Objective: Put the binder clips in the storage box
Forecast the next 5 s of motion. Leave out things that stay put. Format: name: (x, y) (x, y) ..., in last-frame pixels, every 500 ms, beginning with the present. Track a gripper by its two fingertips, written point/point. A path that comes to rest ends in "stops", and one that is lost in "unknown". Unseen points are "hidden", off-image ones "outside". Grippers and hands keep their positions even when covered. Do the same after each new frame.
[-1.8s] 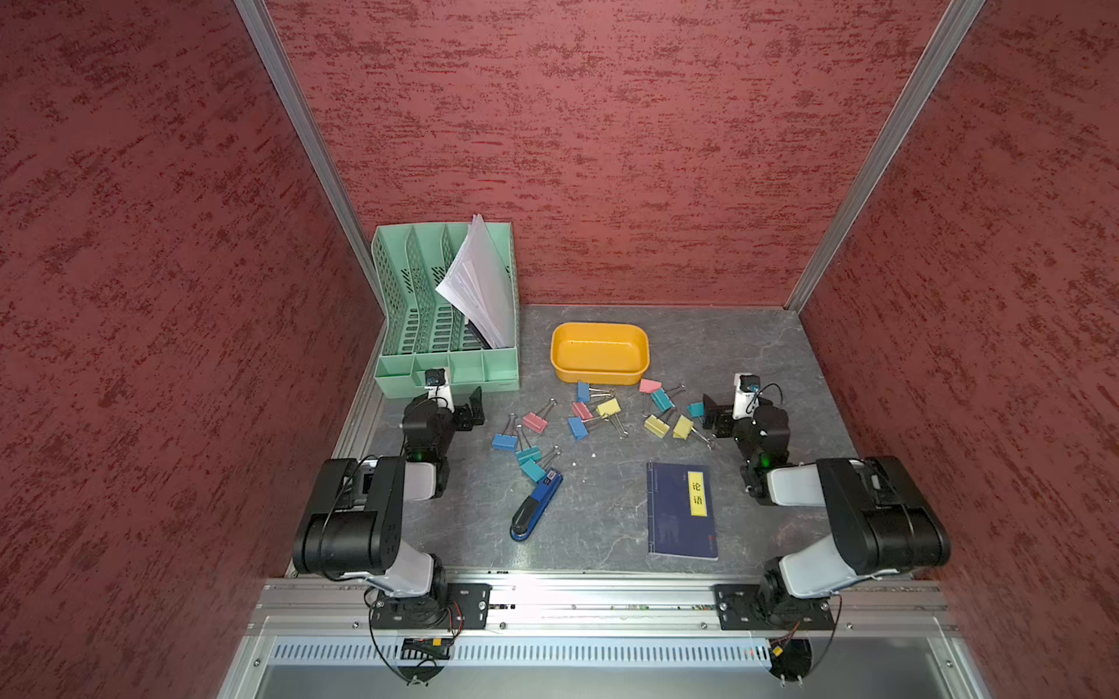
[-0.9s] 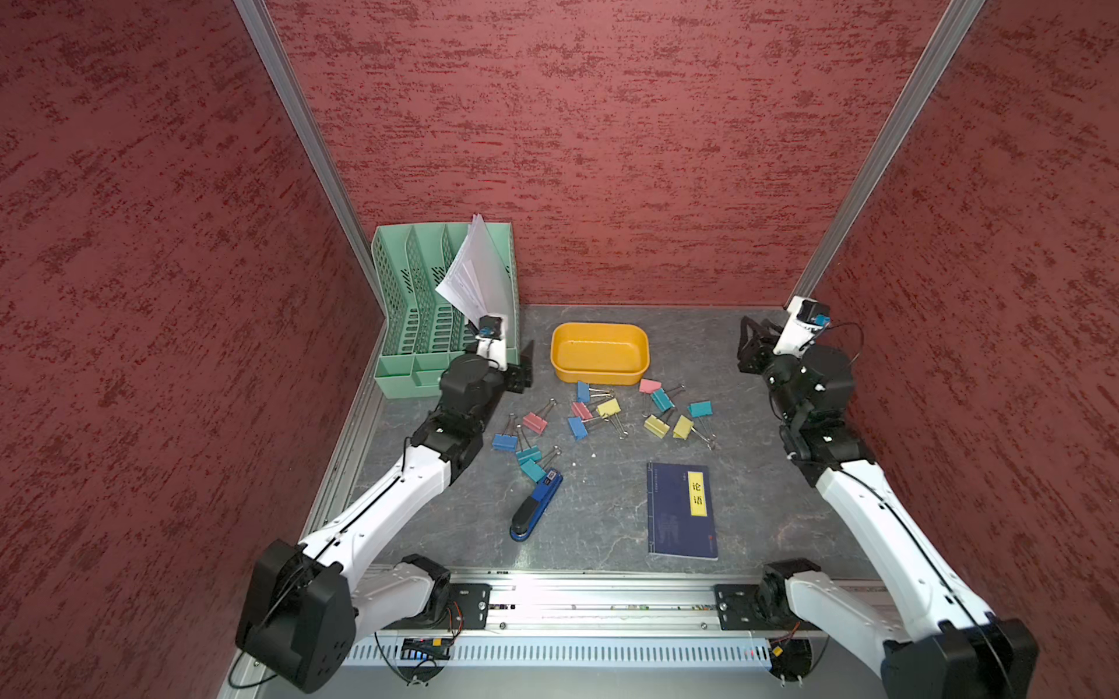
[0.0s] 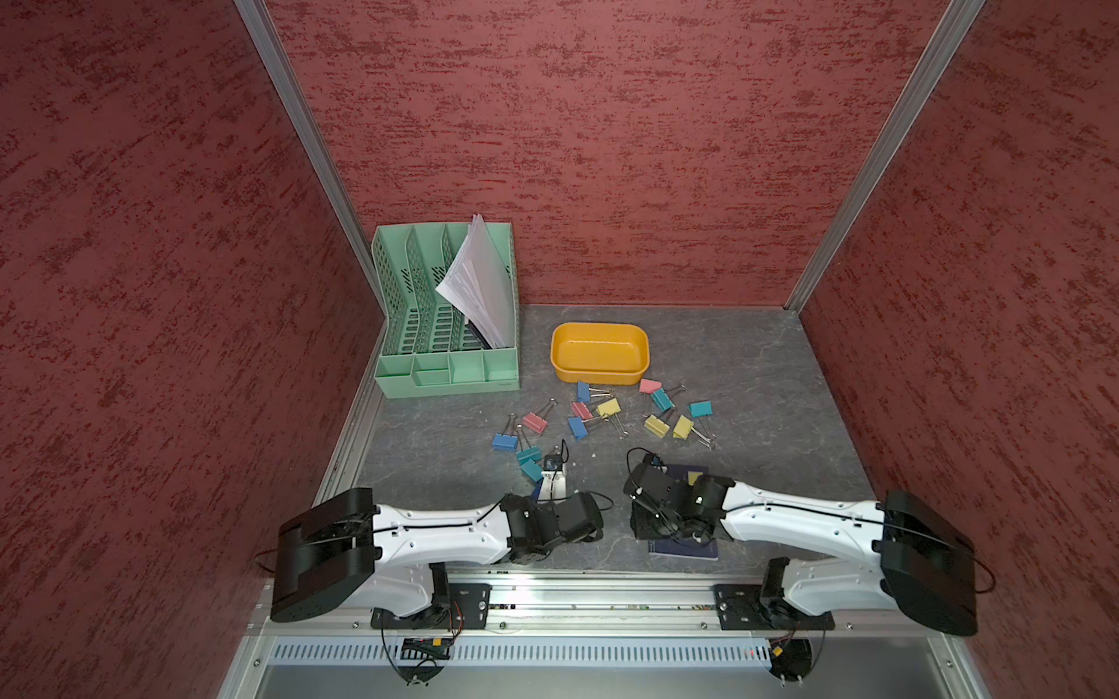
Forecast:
blue stapler: (535, 503) hidden (493, 477) hidden hidden hidden hidden hidden hidden (481, 465) (480, 463)
dark blue notebook: (682, 510) (682, 510) (682, 510) (692, 507) (699, 506) (704, 504) (727, 501) (765, 501) (783, 502) stops
teal binder clip: (535, 468) (519, 457) (514, 454) (514, 454) hidden hidden (509, 446) (508, 445) (504, 444) (502, 444) hidden
robot's left gripper: (555, 510)/(576, 510) (517, 502)/(537, 496) (468, 502)/(486, 488) (496, 497)/(522, 485) (519, 485)/(547, 476) (521, 478)/(547, 467) (513, 476)/(537, 463) (507, 475)/(530, 461) (480, 473)/(504, 454) (425, 467)/(443, 441) (531, 466)/(551, 458)
robot's right gripper: (631, 525)/(649, 525) (658, 504)/(678, 507) (610, 497)/(629, 498) (650, 512)/(670, 517) (684, 502)/(707, 510) (664, 500)/(688, 503) (682, 503)/(707, 506) (727, 492)/(751, 498) (751, 465)/(778, 476) (712, 456)/(740, 463) (690, 454)/(717, 460)

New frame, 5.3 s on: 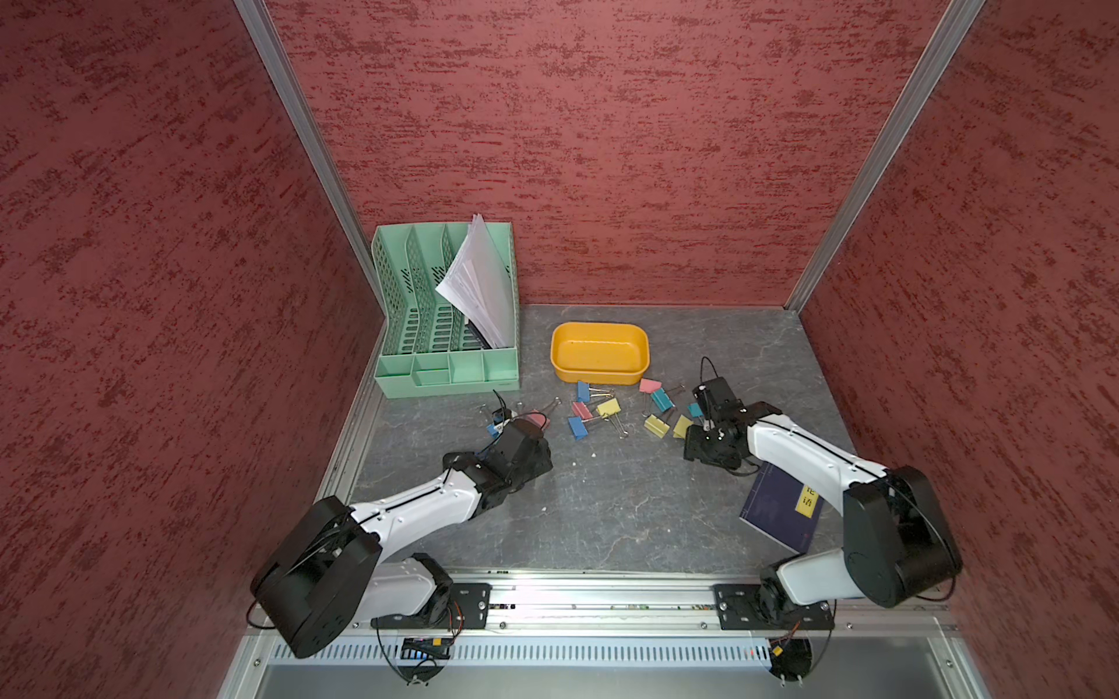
yellow storage box: (600, 353) (600, 353) (600, 353) (600, 353) (600, 353) (602, 353) (611, 410) (618, 485) (608, 484) stops
blue stapler: (479, 461) (467, 465) (416, 477) stops
robot's left gripper: (533, 458)/(548, 450) (510, 455)/(522, 447) (457, 464)/(469, 451) (517, 369)/(545, 355) (540, 356)/(565, 347) (558, 353)/(569, 350) (552, 366)/(563, 365) (553, 495)/(567, 495) (545, 493)/(570, 492) (540, 490)/(566, 487) (535, 486)/(561, 482)
robot's right gripper: (686, 453)/(712, 459) (679, 456)/(704, 461) (658, 456)/(684, 458) (632, 369)/(657, 372) (637, 365)/(660, 369) (644, 362)/(649, 363) (653, 380)/(660, 381) (660, 509)/(674, 509) (623, 430)/(657, 423) (603, 431)/(632, 413) (598, 413)/(626, 395)

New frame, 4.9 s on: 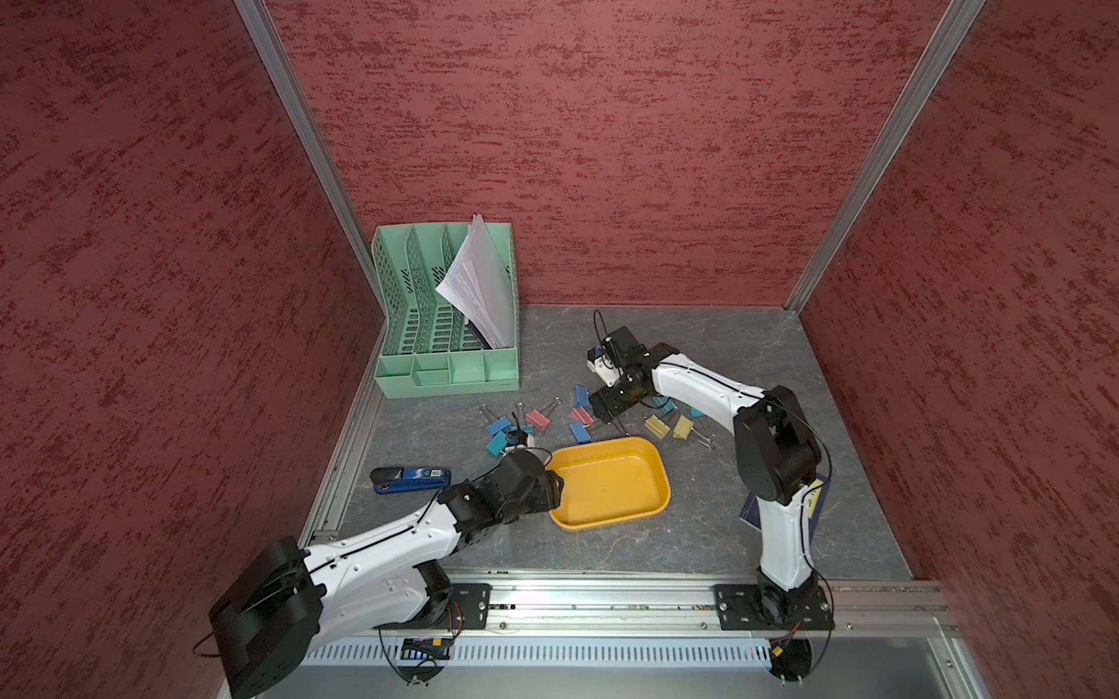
yellow binder clip: hidden hidden (614, 414) (617, 411) (619, 411) (619, 411) (620, 411) (622, 411) (634, 406) (643, 486) (636, 482)
robot's right gripper: (598, 412)/(626, 394) (600, 416)/(628, 401) (603, 410)/(623, 401) (604, 398)/(624, 389) (605, 399)/(631, 390) (609, 396)/(637, 390) (608, 405)/(637, 400) (613, 406)/(633, 403) (620, 393)/(640, 389) (628, 478)/(651, 472) (615, 476)/(647, 469)

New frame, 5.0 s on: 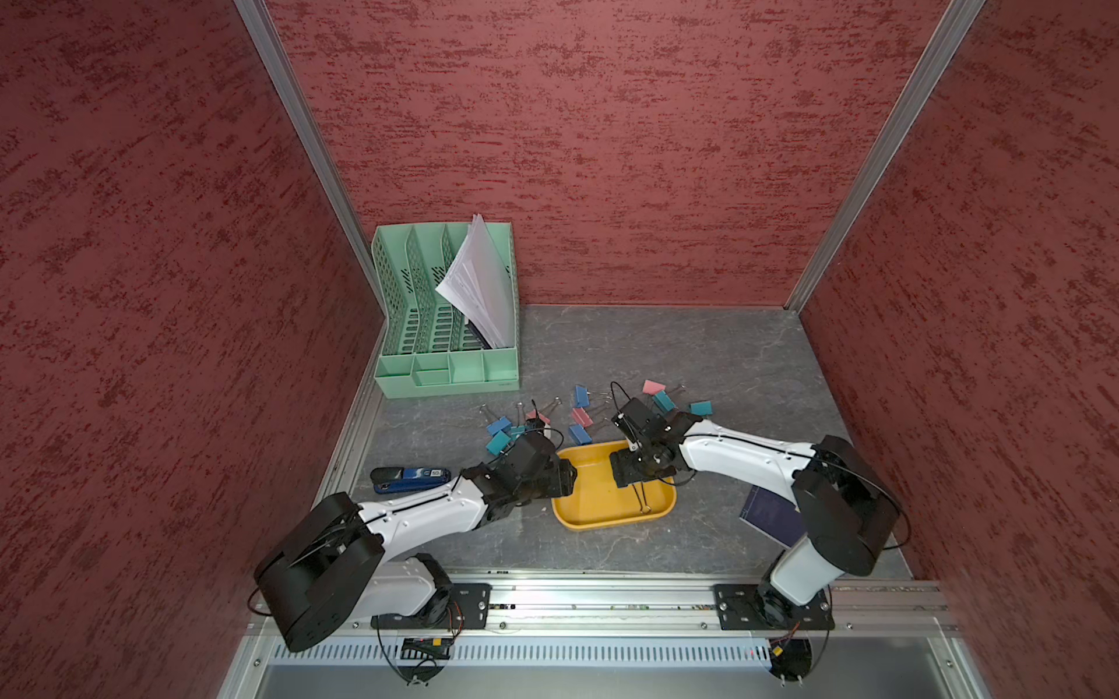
teal binder clip: (701, 411) hidden (701, 411) (699, 412) (702, 406) (710, 395) (647, 447) (608, 487) stops
robot's right gripper: (615, 476)/(647, 469) (646, 412)/(690, 410) (682, 408)/(722, 406) (680, 407)/(717, 407) (687, 408)/(714, 409) (696, 395)/(718, 396) (608, 414)/(631, 411) (593, 475)/(617, 472) (586, 467)/(627, 459) (664, 414)/(704, 400) (662, 433)/(695, 415)

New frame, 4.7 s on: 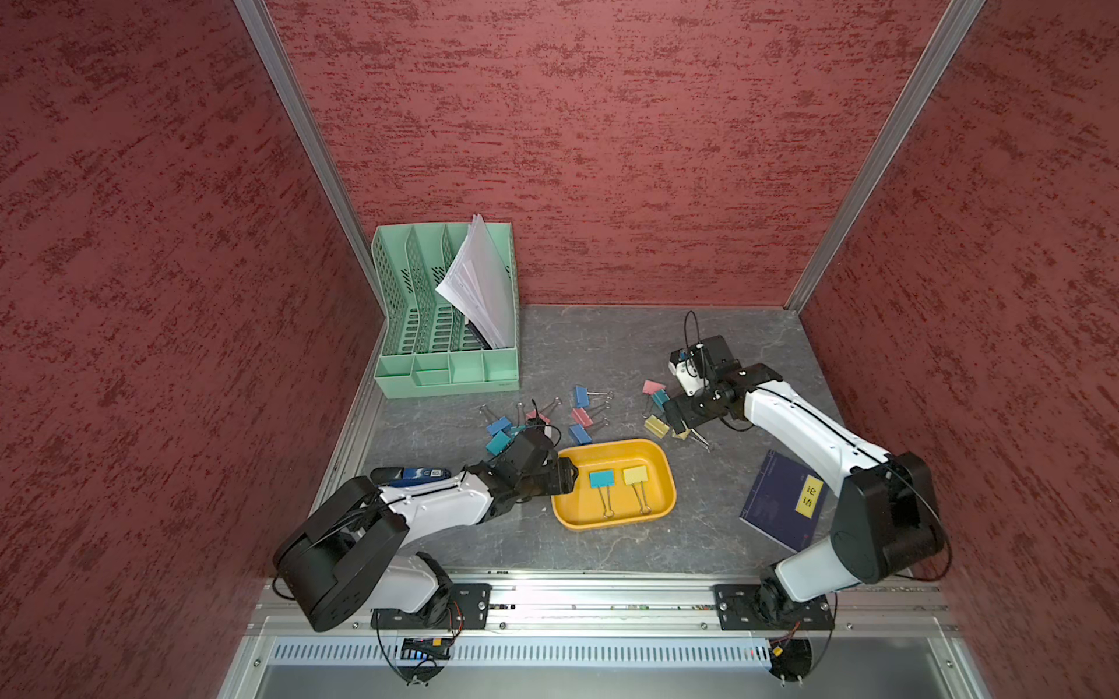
yellow binder clip: (685, 428) (685, 428) (685, 428) (687, 428) (688, 427) hidden hidden hidden (631, 423) stops
robot's right gripper: (667, 420)/(704, 403) (663, 440)/(695, 422) (669, 440)/(701, 422) (670, 437)/(700, 422) (676, 432)/(698, 423) (648, 413)/(673, 399) (610, 441)/(644, 422) (644, 400)/(685, 397) (637, 407)/(674, 416) (638, 394)/(672, 405) (647, 385)/(677, 394)

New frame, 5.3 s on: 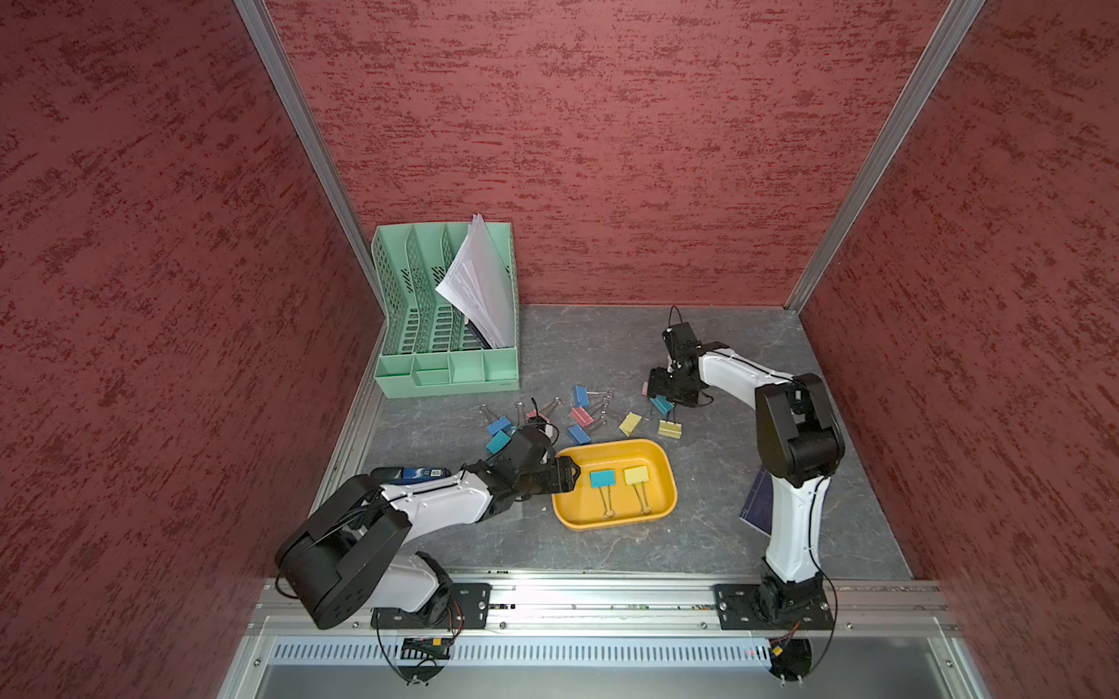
teal binder clip: (663, 404) (666, 407) (669, 411) (669, 410) (664, 400) (668, 407) (668, 407) (672, 391) hidden hidden (629, 496)
robot's right gripper: (652, 393)/(678, 400) (658, 394)/(678, 399) (657, 400)/(685, 407) (658, 412)/(684, 419) (662, 405)/(680, 409) (656, 400)/(683, 406) (656, 401)/(680, 406) (660, 396)/(682, 400) (619, 433)/(643, 429) (610, 497)/(642, 490) (659, 425)/(701, 430)

